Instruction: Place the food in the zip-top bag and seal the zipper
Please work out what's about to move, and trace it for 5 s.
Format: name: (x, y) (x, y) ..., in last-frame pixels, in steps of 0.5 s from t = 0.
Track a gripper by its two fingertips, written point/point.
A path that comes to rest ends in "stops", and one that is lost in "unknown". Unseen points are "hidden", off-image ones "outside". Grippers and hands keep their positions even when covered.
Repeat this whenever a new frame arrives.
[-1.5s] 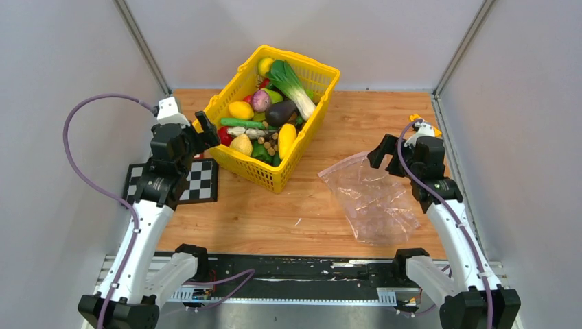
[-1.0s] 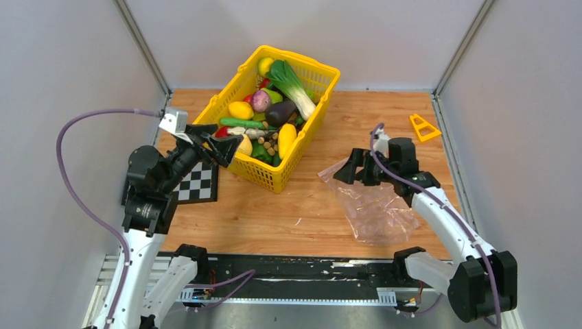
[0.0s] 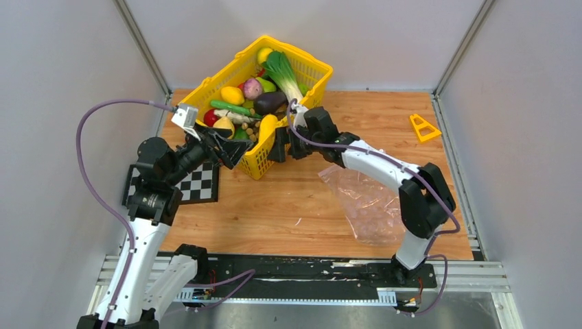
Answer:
clear zip-top bag: (370, 198) (370, 198) (370, 198) (370, 198) (370, 198) (373, 197) (368, 188) (350, 172) (348, 177) (345, 176) (344, 168)
robot's left gripper: (232, 131)/(250, 140) (264, 147)/(281, 161) (265, 150)/(284, 163) (265, 149)/(284, 163) (268, 151)/(286, 165) (270, 152)/(288, 165) (280, 155)/(297, 170) (304, 163)/(317, 174) (318, 173)/(321, 175) (323, 175)/(323, 175) (332, 168)/(332, 168)
robot's right gripper: (269, 156)/(287, 152) (334, 153)/(359, 154) (343, 153)/(364, 160) (350, 154)/(366, 163) (353, 160)/(363, 165) (357, 165)/(357, 165) (344, 162)/(344, 162) (339, 165)/(339, 165) (336, 168)/(336, 168) (332, 169)/(342, 164) (344, 159)/(361, 156)

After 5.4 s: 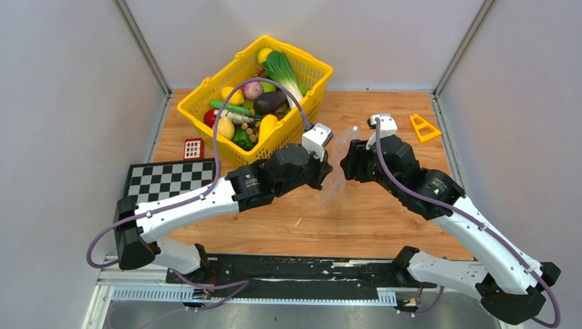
clear zip-top bag: (340, 166) (340, 166) (341, 165) (343, 166) (344, 168) (341, 169) (350, 173) (351, 167) stops
robot's left gripper: (332, 168)/(332, 168) (329, 166)/(329, 166) (329, 166)/(329, 166) (306, 157)/(306, 157) (325, 170)/(333, 174) (310, 170)/(310, 170) (324, 165)/(324, 165) (308, 156)/(327, 165) (278, 123)/(304, 133) (246, 96)/(272, 99) (259, 91)/(282, 94)
robot's right gripper: (343, 162)/(357, 160) (341, 167)/(350, 166) (337, 168)/(339, 168) (351, 167)/(352, 167) (347, 171)/(348, 171) (348, 170)/(349, 170) (352, 175)/(353, 175) (345, 155)/(346, 155) (343, 150)/(344, 150) (343, 154)/(344, 154) (343, 157)/(344, 157)

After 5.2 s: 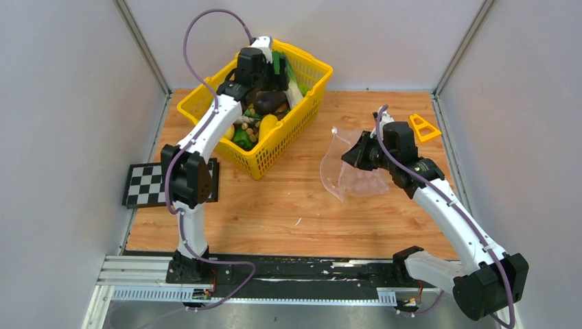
clear zip-top bag: (352, 166) (352, 167) (353, 168) (351, 167) (346, 165) (334, 162) (323, 159) (320, 157) (325, 163) (338, 172) (350, 178)
green and white bok choy: (285, 77) (286, 78) (286, 77) (277, 71) (277, 73) (297, 99) (314, 120) (310, 115) (313, 122) (318, 137) (319, 147)
robot's left gripper: (263, 79)/(286, 79) (268, 80)/(287, 76) (280, 70)/(282, 69) (272, 66)/(272, 66) (264, 58)/(264, 58) (292, 90)/(292, 90) (309, 113)/(309, 113) (302, 109)/(302, 109) (307, 115)/(307, 115) (312, 134)/(312, 134) (309, 142)/(316, 146)
robot's right gripper: (343, 157)/(344, 157) (343, 157)/(343, 157) (341, 158)/(342, 158) (341, 157)/(342, 157) (339, 153)/(339, 154) (334, 147)/(335, 147) (333, 144)/(333, 145) (331, 150)/(331, 151) (330, 150)/(330, 150) (332, 143)/(332, 143) (334, 143)/(334, 144)

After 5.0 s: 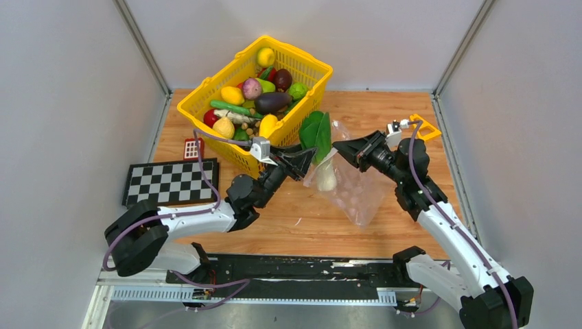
clear zip-top bag: (350, 178) (353, 176) (355, 183) (359, 187) (347, 180) (353, 178) (352, 175) (353, 180) (345, 178) (328, 180) (321, 179)
green and white bok choy: (319, 147) (319, 150) (320, 155) (323, 164) (322, 156) (326, 158) (332, 159) (342, 171) (341, 177) (326, 184) (321, 183)
robot's left gripper: (309, 142)/(316, 146) (301, 131)/(321, 138) (301, 137)/(321, 146) (311, 149)/(311, 149) (305, 141)/(305, 141) (312, 152)/(312, 152) (315, 145)/(315, 145) (321, 158)/(321, 158) (332, 163)/(334, 165) (315, 153)/(329, 166) (296, 154)/(315, 167)
robot's right gripper: (334, 143)/(334, 144) (331, 144)/(331, 144) (328, 151)/(328, 151) (329, 154)/(329, 155) (333, 162)/(333, 162) (333, 150)/(333, 150) (334, 153)/(334, 153) (331, 152)/(330, 152) (330, 151)/(330, 151) (333, 155)/(333, 155) (333, 159)/(333, 159)

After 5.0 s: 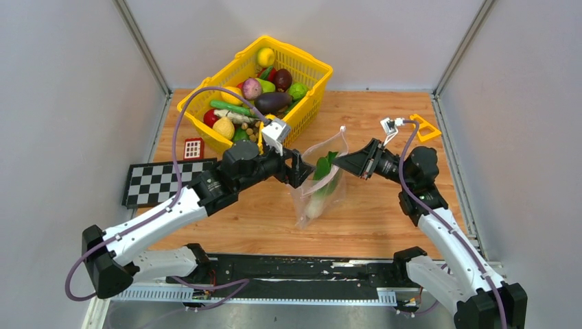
clear zip-top bag: (320, 179) (331, 172) (327, 188) (309, 192) (306, 182) (318, 170) (311, 176) (307, 180) (307, 181) (307, 182) (314, 181)
green and white bok choy: (321, 184) (333, 177) (327, 179) (312, 202) (308, 192) (323, 176) (318, 181) (314, 185) stops
robot's left gripper: (296, 154)/(315, 167) (307, 157)/(307, 157) (303, 178)/(303, 178) (296, 162)/(296, 162) (305, 151)/(305, 151) (302, 173)/(302, 173) (287, 163)/(287, 163) (284, 162)/(284, 162) (284, 162)/(284, 162) (287, 162)/(287, 162) (281, 158)/(281, 158)
robot's right gripper: (333, 159)/(333, 159) (335, 147)/(335, 147) (330, 197)/(330, 197) (317, 216)/(317, 216) (316, 169)/(317, 168) (298, 195)/(299, 194) (291, 198)/(296, 186) (336, 169)/(354, 153) (337, 185)/(351, 172) (330, 176)/(331, 176) (335, 167)/(335, 166)

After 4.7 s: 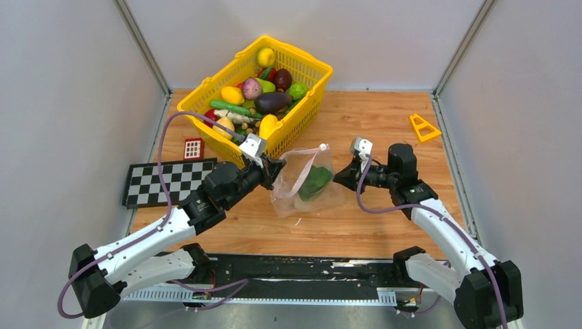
clear zip-top bag: (307, 183) (319, 179) (321, 178) (322, 179) (322, 180) (320, 179) (315, 177) (315, 176) (318, 175) (321, 173) (321, 171)
robot's left gripper: (285, 161)/(285, 161) (281, 158)/(281, 158) (298, 175)/(298, 175) (303, 180)/(303, 180) (303, 170)/(303, 170) (301, 166)/(301, 166) (301, 165)/(301, 165) (300, 165)/(300, 165) (292, 159)/(305, 167) (280, 171)/(293, 181) (284, 182)/(295, 187)
robot's right gripper: (330, 178)/(331, 177) (339, 162)/(339, 162) (349, 149)/(350, 148) (340, 149)/(352, 139) (350, 142)/(370, 135) (342, 158)/(352, 155) (325, 170)/(333, 168) (335, 155)/(335, 155) (339, 153)/(340, 153) (330, 146)/(330, 145) (325, 146)/(326, 146)

